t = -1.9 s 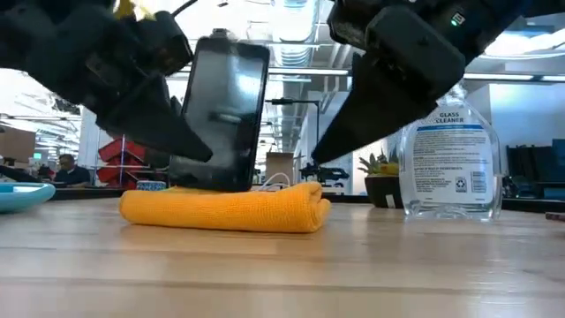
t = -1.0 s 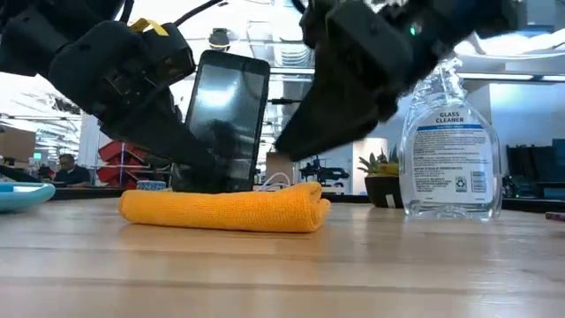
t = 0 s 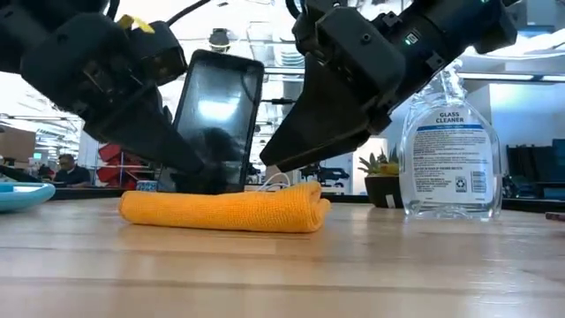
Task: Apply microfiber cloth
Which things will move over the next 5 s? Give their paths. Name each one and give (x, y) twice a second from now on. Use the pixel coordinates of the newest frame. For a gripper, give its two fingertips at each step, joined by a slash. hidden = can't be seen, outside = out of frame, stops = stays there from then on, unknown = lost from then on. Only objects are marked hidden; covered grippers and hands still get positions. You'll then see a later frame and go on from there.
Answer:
black smartphone: (212, 126) (215, 127) (210, 130) (216, 125) (227, 106) (221, 95) (204, 88) (187, 81) (180, 78) (181, 79) (193, 70)
orange microfiber cloth: (227, 209) (230, 209) (230, 209) (230, 209) (232, 208) (231, 207) (228, 207) (225, 207) (243, 203) (275, 196) (272, 5)
left gripper: (202, 169)/(196, 169) (204, 168)/(198, 168) (200, 170)/(195, 170) (206, 166)/(199, 166) (220, 148)/(213, 150) (216, 135)/(209, 138) (200, 124)/(194, 128) (184, 114)/(178, 118) (178, 109)/(173, 113) (180, 108)/(175, 112) (194, 92)/(187, 99)
right gripper: (261, 158)/(282, 170) (260, 158)/(277, 170) (260, 160)/(269, 176) (254, 152)/(264, 170) (257, 152)/(266, 170) (252, 158)/(266, 174) (243, 167)/(262, 181) (233, 177)/(259, 187) (249, 184)/(272, 188) (281, 189)/(295, 184) (276, 4)/(289, 4)

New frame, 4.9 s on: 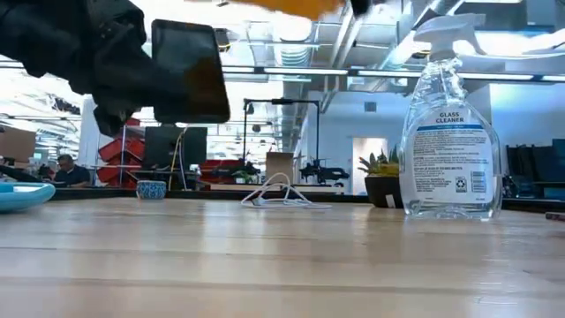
black smartphone: (189, 72) (209, 66) (212, 72) (210, 78) (208, 84) (208, 81) (211, 76) (209, 87) (205, 94) (213, 64) (213, 81)
orange microfiber cloth: (287, 0) (215, 25) (226, 57) (223, 60) (220, 63) (212, 57) (213, 42) (212, 57) (212, 67) (278, 55) (241, 21)
left gripper: (189, 95)/(183, 101) (212, 83)/(205, 91) (217, 90)/(210, 98) (215, 96)/(208, 103) (212, 101)/(205, 108) (213, 99)/(206, 106) (216, 93)/(209, 101) (214, 105)/(207, 113) (208, 115)/(202, 121) (210, 82)/(204, 89) (215, 104)/(208, 110)
right gripper: (291, 0)/(305, 0) (215, 19)/(228, 21) (228, 61)/(240, 64) (225, 65)/(239, 68) (223, 70)/(237, 73) (214, 63)/(227, 64) (218, 45)/(231, 45) (216, 63)/(227, 66) (215, 77)/(227, 79) (270, 50)/(282, 49) (243, 13)/(255, 12)

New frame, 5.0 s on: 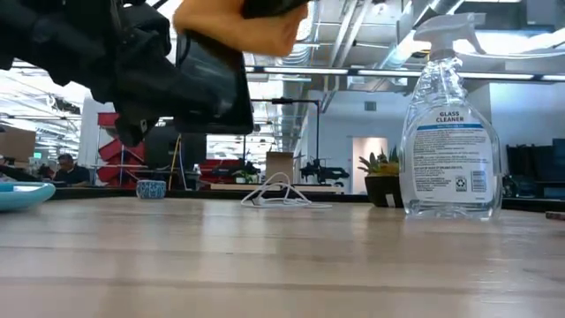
black smartphone: (213, 81) (212, 93) (222, 72) (231, 67) (234, 58) (237, 49) (237, 52) (233, 54) stops
orange microfiber cloth: (241, 21) (226, 58) (233, 46) (291, 94) (300, 96) (308, 98) (304, 114) (249, 92) (293, 94) (311, 42) (238, 21)
left gripper: (215, 104)/(208, 110) (213, 115)/(207, 120) (225, 89)/(219, 95) (228, 86)/(222, 92) (233, 76)/(226, 83) (238, 67)/(231, 74) (238, 69)/(231, 76) (235, 72)/(228, 79) (236, 77)/(229, 84) stops
right gripper: (243, 13)/(255, 12) (207, 62)/(221, 62) (230, 54)/(244, 54) (290, 110)/(300, 108) (296, 110)/(307, 106) (302, 110)/(313, 105) (304, 109)/(316, 104) (252, 81)/(265, 80) (294, 87)/(305, 89) (297, 29)/(309, 27) (212, 11)/(225, 11)

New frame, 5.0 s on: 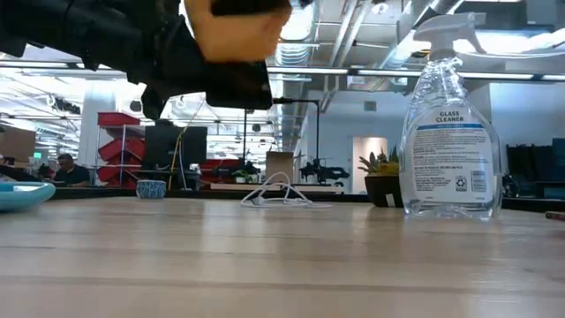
black smartphone: (236, 57) (238, 55) (237, 56) (238, 54) (239, 51) (240, 47) (240, 41) (243, 29) (244, 25) (243, 31) (242, 36)
orange microfiber cloth: (238, 21) (272, 40) (249, 16) (252, 14) (255, 13) (267, 25) (286, 47) (266, 46) (308, 78) (313, 20) (262, 9)
left gripper: (237, 79)/(230, 86) (239, 76)/(232, 83) (239, 76)/(232, 83) (240, 74)/(233, 81) (241, 72)/(234, 79) (242, 67)/(235, 74) (243, 60)/(236, 67) (245, 48)/(238, 55) (245, 46)/(238, 53) (244, 52)/(237, 59) (243, 55)/(236, 62)
right gripper: (212, 11)/(225, 11) (268, 44)/(279, 44) (241, 14)/(254, 13) (247, 13)/(259, 13) (252, 13)/(264, 13) (266, 30)/(278, 31) (286, 59)/(298, 60) (249, 51)/(262, 51) (299, 86)/(310, 82) (303, 19)/(315, 18) (245, 4)/(258, 4)

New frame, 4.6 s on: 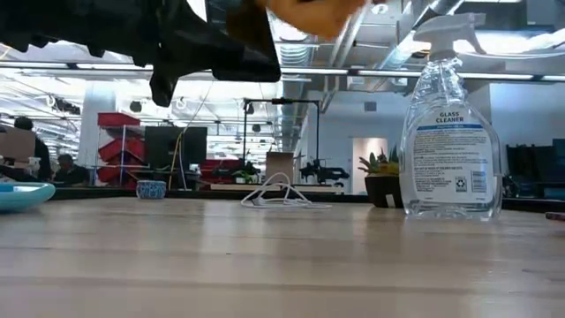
black smartphone: (243, 33) (241, 36) (241, 42) (240, 46) (240, 47) (240, 49) (237, 42) (237, 42) (237, 41) (231, 32) (221, 17)
orange microfiber cloth: (311, 4) (250, 11) (252, 21) (248, 30) (244, 29) (240, 28) (314, 88) (323, 118) (332, 147) (345, 172) (361, 193)
left gripper: (244, 53)/(237, 60) (243, 56)/(236, 63) (244, 63)/(237, 70) (243, 67)/(236, 74) (243, 67)/(236, 74) (243, 68)/(236, 75) (239, 64)/(232, 72) (239, 64)/(232, 71) (239, 63)/(232, 70) (233, 48)/(227, 56) (222, 24)/(219, 32)
right gripper: (300, 0)/(313, 0) (232, 5)/(245, 5) (246, 23)/(258, 24) (243, 35)/(256, 36) (237, 31)/(251, 32) (231, 26)/(245, 28) (315, 100)/(325, 105) (314, 106)/(330, 107) (312, 113)/(335, 109) (306, 103)/(328, 101) (297, 83)/(313, 86)

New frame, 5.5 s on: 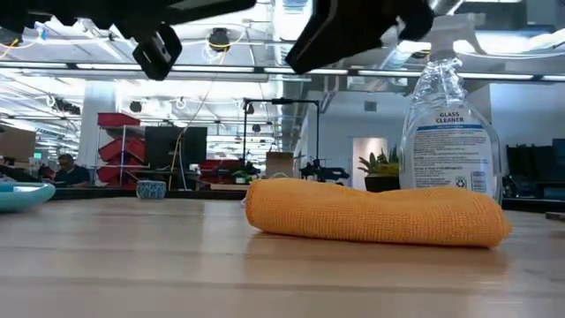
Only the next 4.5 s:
black smartphone: (210, 3) (178, 3) hidden hidden hidden (247, 2) (263, 16) (291, 52) (305, 94) (300, 106)
left gripper: (212, 0)/(210, 9) (181, 0)/(183, 4) (177, 0)/(180, 0) (199, 0)/(202, 1) (215, 0)/(216, 4) (230, 0)/(231, 7) (248, 5)/(248, 19) (267, 10)/(270, 32) (293, 62)/(286, 90) (275, 83)/(267, 97)
right gripper: (288, 62)/(298, 72) outside outside (316, 17)/(323, 17) (308, 10)/(316, 14) (299, 3)/(309, 11) (306, 0)/(313, 4) (334, 47)/(332, 41) (345, 101)/(340, 91) (343, 99)/(337, 90)

